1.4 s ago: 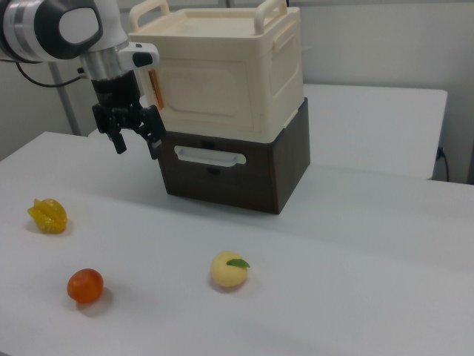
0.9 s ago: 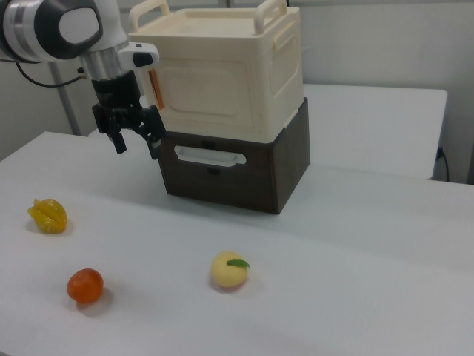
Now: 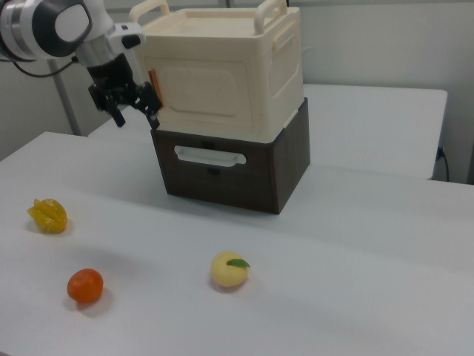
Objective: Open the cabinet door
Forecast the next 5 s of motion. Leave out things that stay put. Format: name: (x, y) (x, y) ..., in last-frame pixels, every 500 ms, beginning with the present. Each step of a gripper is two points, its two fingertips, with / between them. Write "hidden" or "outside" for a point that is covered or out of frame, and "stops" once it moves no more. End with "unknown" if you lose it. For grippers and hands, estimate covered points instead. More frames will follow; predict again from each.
cream cabinet door with orange handle: (200, 93) (200, 93) (200, 93) (200, 93) (200, 93) (199, 94) (196, 98) (193, 101) (193, 105) (193, 108) (193, 112)
gripper: (156, 129)/(124, 127) (159, 93)/(129, 91) (166, 88)/(139, 86) (166, 88)/(147, 87) (158, 88)/(153, 88) (153, 92)/(149, 91) (152, 106)/(138, 104) (147, 84)/(121, 80) (148, 51)/(118, 47) (156, 66)/(127, 63) (151, 89)/(121, 88)

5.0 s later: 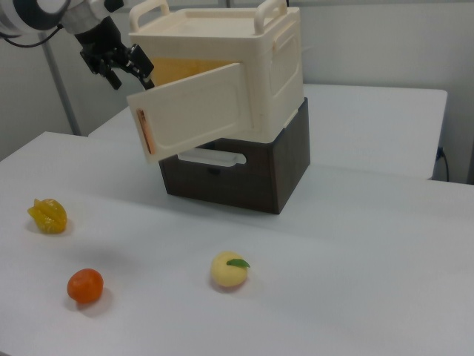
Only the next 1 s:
cream cabinet door with orange handle: (193, 112) (209, 120) (218, 125)
gripper: (151, 89)/(121, 87) (154, 108)/(122, 107) (158, 150)/(128, 146)

